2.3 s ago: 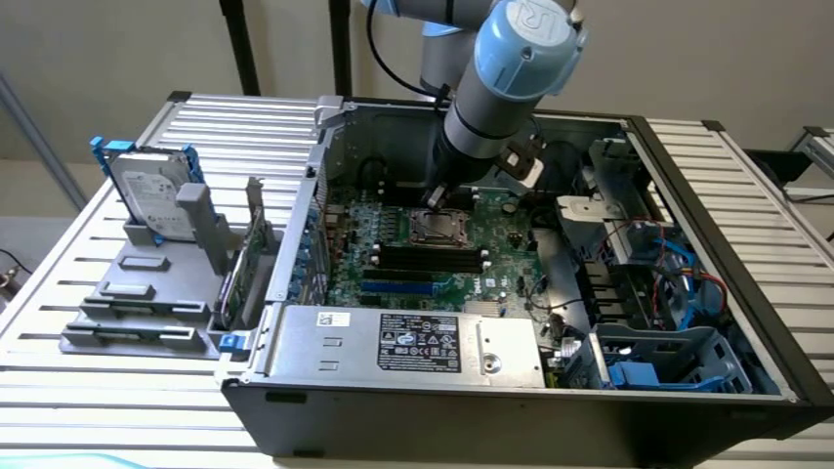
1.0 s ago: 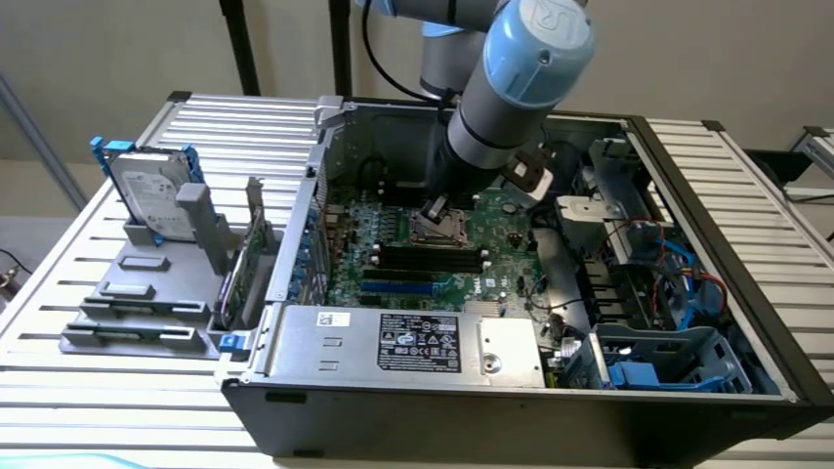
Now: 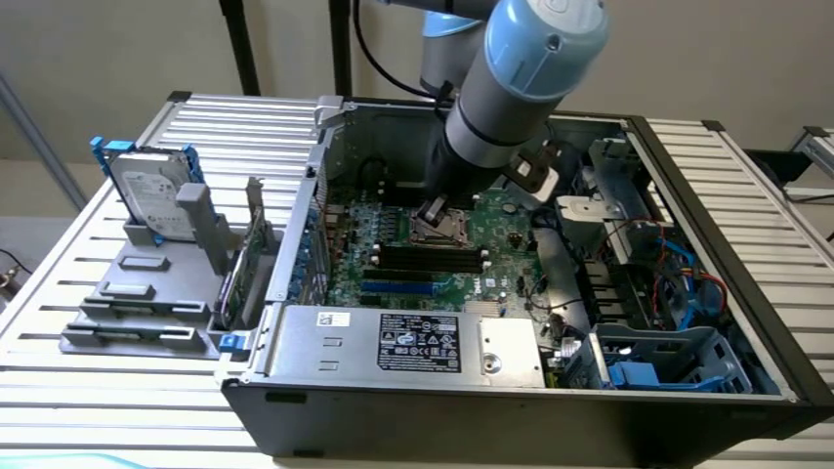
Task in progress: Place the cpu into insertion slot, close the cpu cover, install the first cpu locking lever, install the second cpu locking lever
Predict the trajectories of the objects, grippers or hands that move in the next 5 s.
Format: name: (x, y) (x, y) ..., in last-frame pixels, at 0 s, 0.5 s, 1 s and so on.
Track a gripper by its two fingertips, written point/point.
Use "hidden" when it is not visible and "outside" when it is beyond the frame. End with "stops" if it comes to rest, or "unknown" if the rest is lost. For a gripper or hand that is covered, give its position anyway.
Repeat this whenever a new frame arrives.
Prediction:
gripper: (435, 217)/(435, 216) (429, 220)/(429, 219) (423, 223)/(423, 222) (418, 224)/(418, 223) (415, 224)/(415, 223) (417, 223)/(417, 223) (418, 225)/(418, 225) (417, 230)/(417, 229) (413, 233)/(414, 233) stops

